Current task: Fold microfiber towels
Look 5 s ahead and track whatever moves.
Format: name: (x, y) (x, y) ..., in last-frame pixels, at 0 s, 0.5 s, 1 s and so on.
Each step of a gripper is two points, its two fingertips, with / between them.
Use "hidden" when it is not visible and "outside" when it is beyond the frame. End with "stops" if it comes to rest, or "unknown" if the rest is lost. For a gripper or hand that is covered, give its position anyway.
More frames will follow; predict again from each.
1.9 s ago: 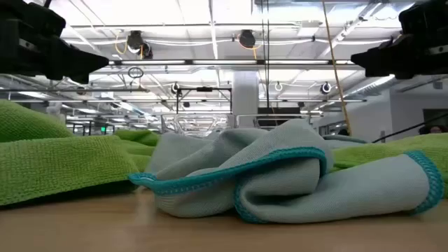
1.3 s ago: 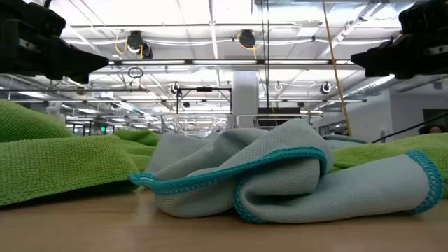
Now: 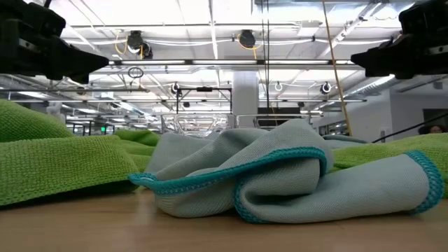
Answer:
robot's right gripper: (353, 72)/(353, 72) (353, 72)/(353, 72) (353, 72)/(353, 72) (353, 72)/(353, 72) (351, 58)/(351, 58) (348, 42)/(348, 42) (340, 45)/(340, 45) (368, 94)/(367, 96) (389, 122)/(387, 128) (343, 132)/(345, 136) (354, 157)/(354, 156)

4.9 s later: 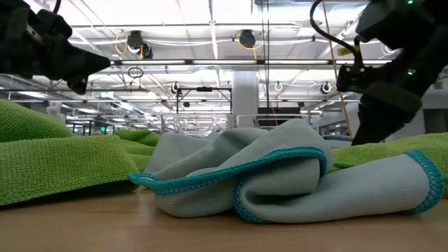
gray microfiber towel with teal trim: (346, 146) (346, 146) (346, 146) (346, 146) (346, 146) (346, 146) (346, 145) (346, 144) (345, 142) (345, 139) (346, 135)
robot's left gripper: (111, 65)/(110, 63) (111, 49)/(110, 47) (136, 34)/(135, 32) (175, 37)/(174, 35) (192, 40)/(191, 39) (191, 43)/(191, 41) (218, 79)/(218, 79) (285, 53)/(288, 52) (279, 55)/(288, 55) (293, 85)/(302, 91) (304, 111)/(319, 119)
robot's right gripper: (350, 154)/(351, 154) (361, 156)/(359, 153) (357, 153)/(356, 150) (366, 165)/(365, 161) (371, 167)/(366, 163) (367, 163)/(364, 161) (353, 152)/(353, 152) (343, 142)/(343, 142) (340, 130)/(340, 130) (341, 127)/(341, 127) (335, 114)/(335, 114)

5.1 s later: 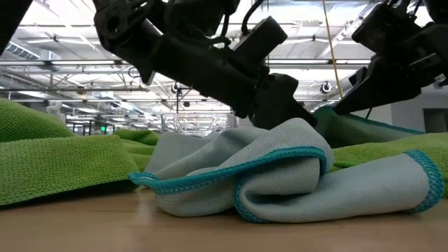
robot's left gripper: (301, 113)/(316, 120) (298, 122)/(307, 126) (303, 119)/(307, 121) (300, 89)/(318, 99) (291, 100)/(306, 106) (288, 97)/(294, 101) (289, 102)/(300, 108) (286, 102)/(306, 110) (289, 103)/(305, 110) (288, 107)/(294, 112) (290, 104)/(296, 109)
robot's right gripper: (334, 112)/(334, 112) (327, 100)/(327, 100) (324, 99)/(324, 99) (320, 98)/(320, 98) stops

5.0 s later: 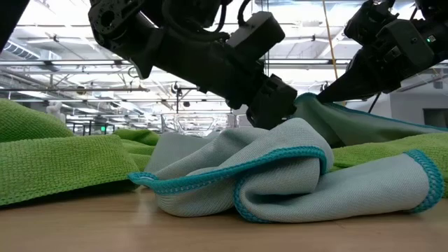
gray microfiber towel with teal trim: (344, 130) (343, 129) (326, 120) (312, 117) (306, 120) (305, 121) (305, 122) (307, 101) (312, 59) (228, 42) (229, 24)
robot's left gripper: (290, 104)/(296, 109) (295, 101)/(296, 101) (262, 63)/(262, 63) (242, 69)/(242, 69) (238, 75)/(238, 75) (238, 76)/(238, 76) (237, 77)/(237, 78) (234, 53)/(234, 53) outside outside outside
robot's right gripper: (317, 100)/(317, 100) (320, 100)/(320, 100) (356, 98)/(345, 104) (401, 146)/(384, 147) (404, 151)/(390, 146) (413, 167)/(394, 157) (399, 177)/(392, 172) (392, 120)/(392, 120) (373, 16)/(373, 16) outside outside

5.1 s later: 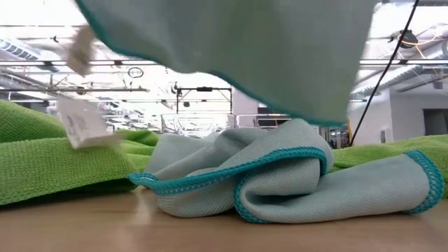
gray microfiber towel with teal trim: (234, 21) (325, 26) (223, 93) (214, 107) (214, 111) (213, 114) (207, 114) (209, 122) (214, 130) (214, 130) (218, 132)
robot's left gripper: outside outside outside (125, 34)/(125, 34) (102, 43)/(102, 43) (109, 30)/(109, 30) (141, 33)/(142, 34) (135, 64)/(135, 64) (125, 72)/(125, 72) (108, 69)/(108, 69) (99, 66)/(98, 66)
robot's right gripper: outside outside (322, 17)/(322, 17) (309, 51)/(309, 51) (321, 69)/(321, 69) (332, 78)/(332, 78) (316, 75)/(316, 75) (309, 90)/(309, 90) (309, 94)/(309, 94) (326, 103)/(326, 103) (344, 122)/(344, 122)

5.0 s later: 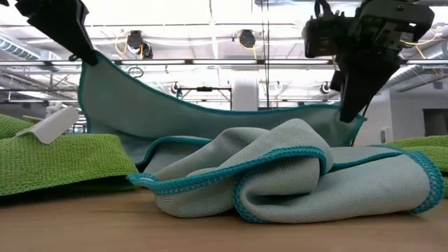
gray microfiber towel with teal trim: (218, 132) (221, 132) (221, 131) (221, 130) (229, 140) (234, 145) (234, 146) stops
robot's left gripper: (99, 66)/(98, 66) (89, 84)/(89, 84) (85, 90)/(85, 90) (76, 89)/(75, 89) (79, 87)/(73, 86) (77, 89)/(66, 88) (71, 111)/(58, 108) (103, 100)/(94, 96) (158, 70)/(155, 60) (189, 67)/(192, 55) (271, 68)/(281, 63)
robot's right gripper: (344, 122)/(344, 122) (357, 124)/(357, 124) (356, 113)/(356, 113) (363, 106)/(363, 107) (385, 94)/(378, 105) (384, 89)/(369, 113) (395, 122)/(384, 136) (386, 125)/(378, 136) (410, 127)/(396, 139) (355, 104)/(347, 105) (347, 120)/(336, 117)

